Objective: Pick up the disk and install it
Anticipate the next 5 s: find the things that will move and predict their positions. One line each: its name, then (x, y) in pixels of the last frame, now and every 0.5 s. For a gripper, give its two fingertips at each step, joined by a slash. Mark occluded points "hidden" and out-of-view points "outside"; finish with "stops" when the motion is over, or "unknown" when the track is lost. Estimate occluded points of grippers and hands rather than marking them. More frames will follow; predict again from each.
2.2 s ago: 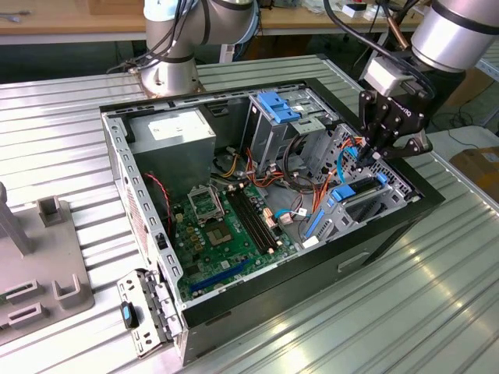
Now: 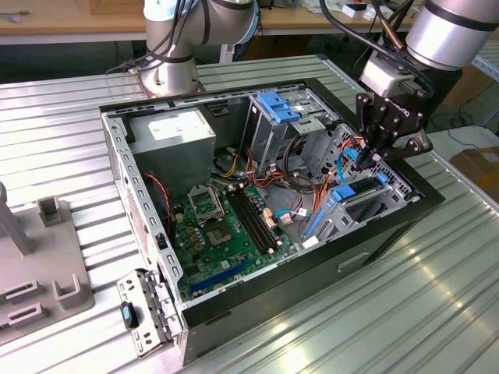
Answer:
gripper: (366, 162)/(368, 165) (364, 163)/(367, 166) (364, 163)/(367, 166) (366, 165)/(369, 168) (366, 165)/(369, 168) (366, 166)/(369, 168) (368, 168)/(371, 171) (370, 169)/(372, 172) stops

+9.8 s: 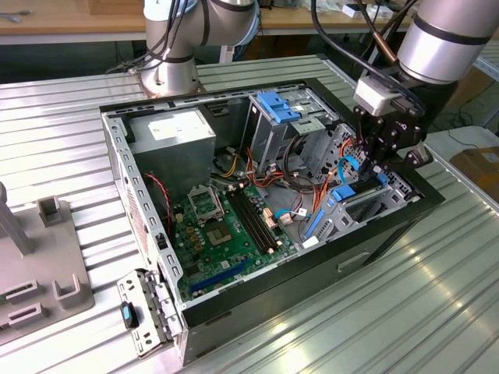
gripper: (368, 173)/(370, 175) (369, 172)/(372, 175) (368, 174)/(370, 177) (367, 175)/(370, 177) (366, 176)/(369, 178) (366, 176)/(369, 179) (365, 178)/(367, 181) (362, 175)/(370, 184) (364, 173)/(372, 181) (368, 164)/(377, 173) (373, 158)/(382, 166)

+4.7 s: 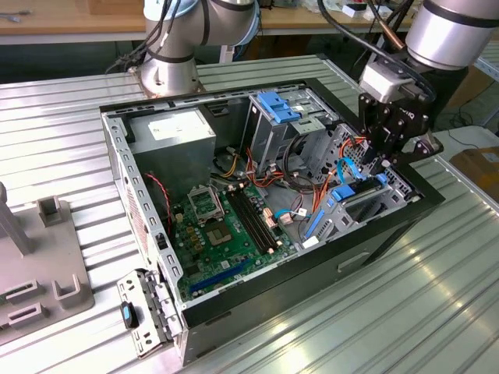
gripper: (370, 162)/(379, 170) (373, 157)/(382, 165) (374, 156)/(383, 165) (374, 156)/(383, 165) (375, 156)/(384, 165) (377, 155)/(386, 164) (379, 154)/(388, 162) (381, 153)/(391, 161) stops

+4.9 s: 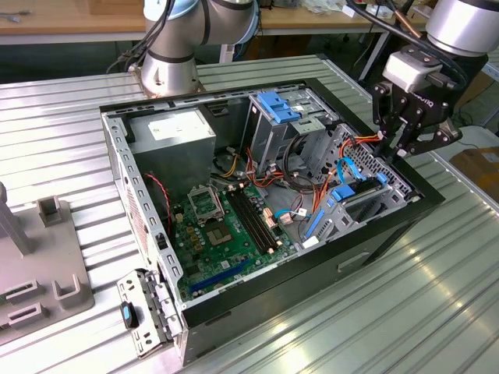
gripper: (383, 152)/(393, 160) (385, 150)/(395, 159) (386, 149)/(396, 157) (386, 148)/(396, 156) (385, 148)/(396, 155) (384, 147)/(396, 154) (382, 146)/(395, 151) stops

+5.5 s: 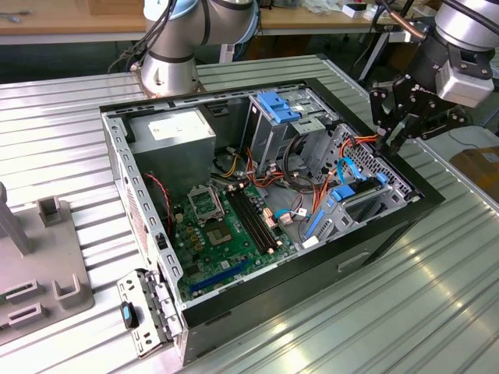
gripper: (382, 144)/(395, 147) (388, 143)/(400, 146) (394, 141)/(406, 144) (392, 141)/(404, 144) (388, 141)/(399, 143) (383, 140)/(395, 142) (381, 140)/(392, 142) (380, 140)/(391, 142) (380, 140)/(391, 142) stops

